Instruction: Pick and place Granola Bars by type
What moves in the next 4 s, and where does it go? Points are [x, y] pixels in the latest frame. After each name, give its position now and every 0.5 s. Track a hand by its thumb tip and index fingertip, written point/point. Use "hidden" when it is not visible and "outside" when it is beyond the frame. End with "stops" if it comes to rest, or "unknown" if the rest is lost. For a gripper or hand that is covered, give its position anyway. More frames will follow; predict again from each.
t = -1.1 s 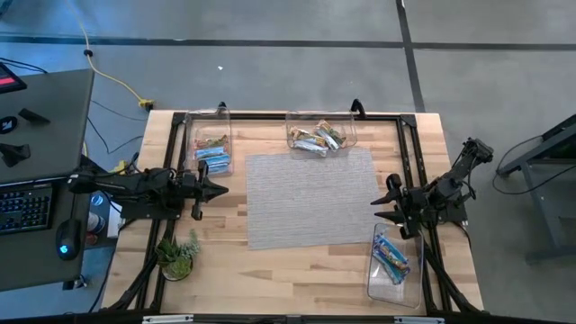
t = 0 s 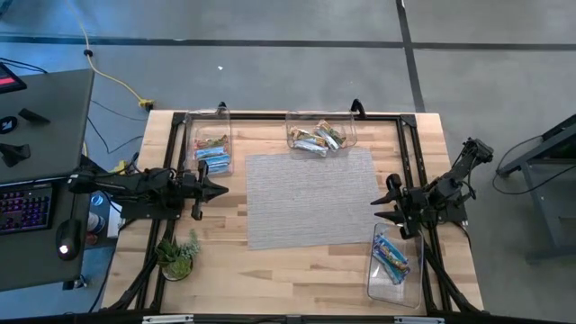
gloved human hand: outside outside outside outside outside outside [27, 255]/[44, 240] [47, 245]/[62, 227] [55, 241]/[69, 221]

